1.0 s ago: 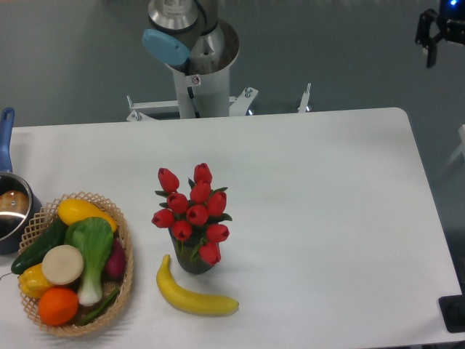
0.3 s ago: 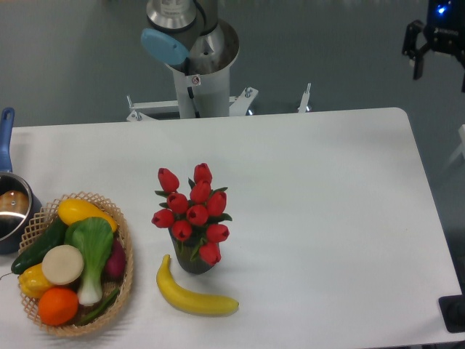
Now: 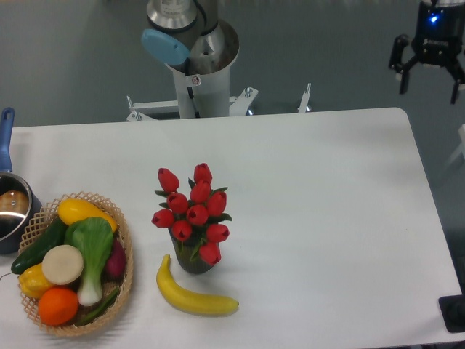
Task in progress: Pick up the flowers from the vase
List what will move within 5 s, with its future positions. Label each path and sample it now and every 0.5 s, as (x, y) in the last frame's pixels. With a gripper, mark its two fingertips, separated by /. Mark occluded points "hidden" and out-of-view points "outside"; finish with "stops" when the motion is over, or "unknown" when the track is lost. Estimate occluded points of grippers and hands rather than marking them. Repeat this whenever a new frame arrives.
gripper: (451, 101)/(402, 93) (430, 121)/(378, 114) (368, 148)/(323, 134) (295, 173)/(255, 151) (260, 182)/(224, 156) (236, 196)/(204, 167) (224, 213)/(195, 182) (218, 219)/(190, 188) (212, 227)/(185, 195) (207, 229)/(181, 195) (202, 234)/(177, 200)

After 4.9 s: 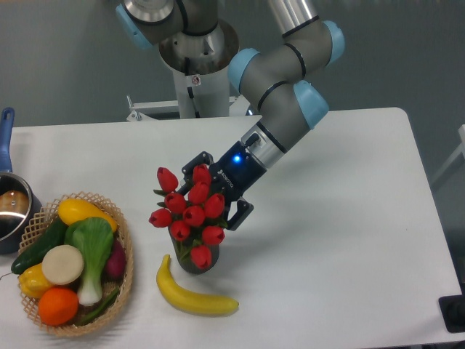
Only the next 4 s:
bouquet of red tulips: (190, 214) (184, 212) (181, 213) (180, 213) (184, 208) (195, 194) (211, 173) (253, 149) (313, 139)
gripper: (203, 234)/(177, 200) (198, 233)/(175, 201) (190, 229)/(176, 211) (190, 228)/(178, 214) (188, 224)/(177, 210) (198, 212)/(185, 198) (207, 195)/(192, 181) (237, 176)/(220, 161) (287, 164)/(266, 149)

